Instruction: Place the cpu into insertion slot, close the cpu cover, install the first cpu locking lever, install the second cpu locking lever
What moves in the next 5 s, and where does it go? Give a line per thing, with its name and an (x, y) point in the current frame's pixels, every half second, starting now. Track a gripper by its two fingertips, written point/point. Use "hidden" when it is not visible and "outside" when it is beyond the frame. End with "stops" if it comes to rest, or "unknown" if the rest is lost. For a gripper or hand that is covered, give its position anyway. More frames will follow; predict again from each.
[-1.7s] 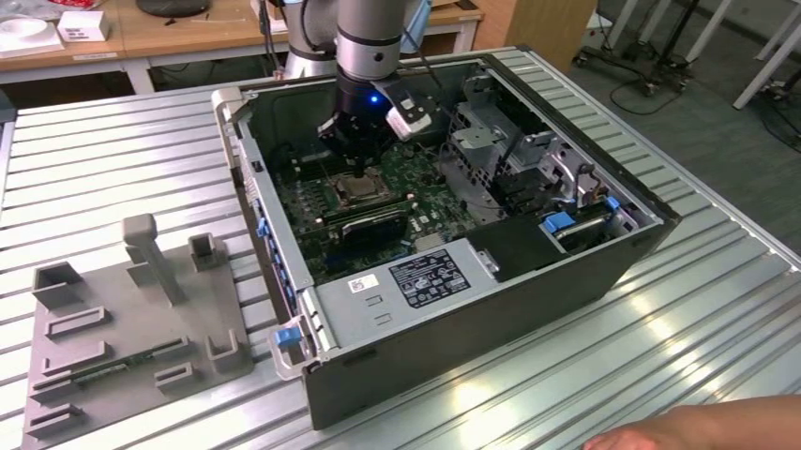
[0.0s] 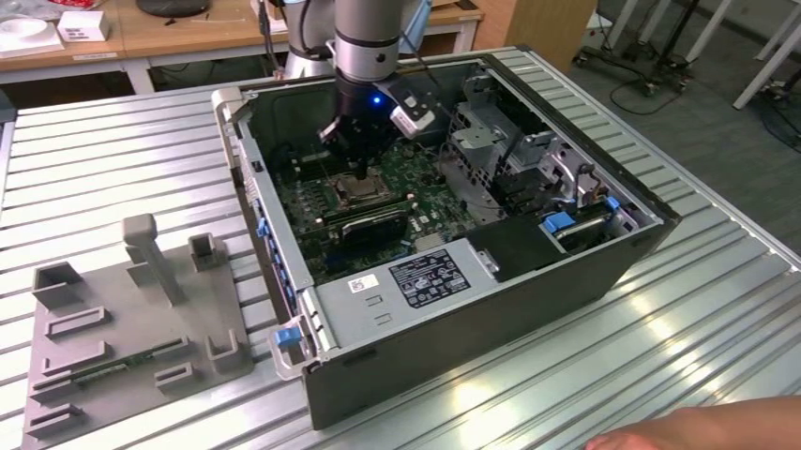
gripper: (361, 177)/(360, 177) (360, 178)/(360, 178) (357, 179)/(356, 179) (355, 180)/(355, 180) (355, 180)/(354, 180) (355, 180)/(354, 180) (352, 181)/(352, 181) (350, 184)/(349, 184) stops

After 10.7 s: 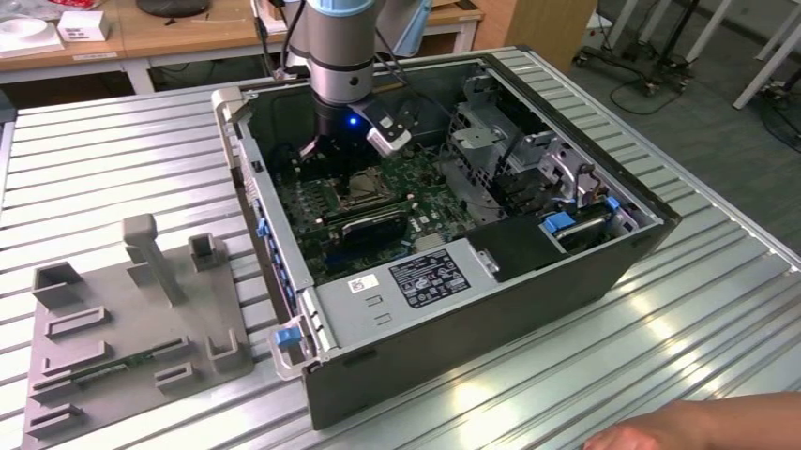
gripper: (344, 193)/(343, 194) (344, 193)/(344, 193) (344, 191)/(344, 191) (344, 188)/(344, 188) (344, 183)/(344, 183) (344, 178)/(344, 178) (344, 174)/(344, 174) (344, 174)/(344, 174) (348, 173)/(348, 173) (355, 171)/(355, 171) (360, 170)/(360, 170)

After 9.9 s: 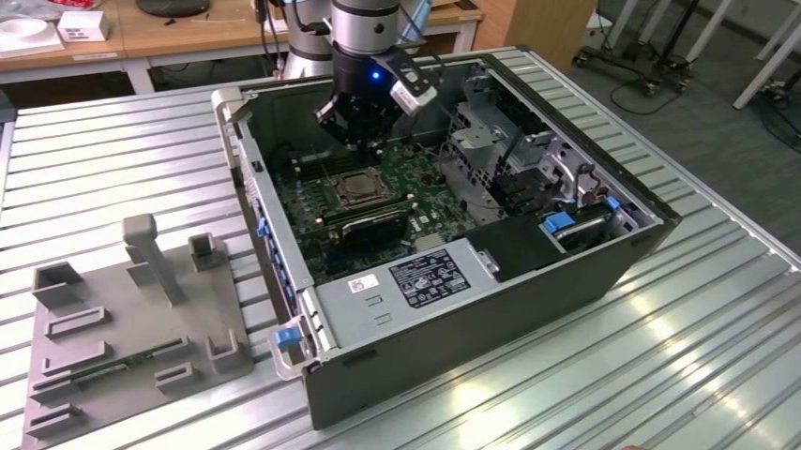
gripper: (361, 161)/(360, 161) (361, 161)/(360, 161) (360, 161)/(359, 161) (353, 163)/(352, 163) (343, 166)/(342, 166) (333, 168)/(333, 168) (328, 170)/(327, 170) (324, 171)/(323, 171) (321, 171)/(320, 171) (318, 170)/(317, 171) (315, 168)/(315, 168)

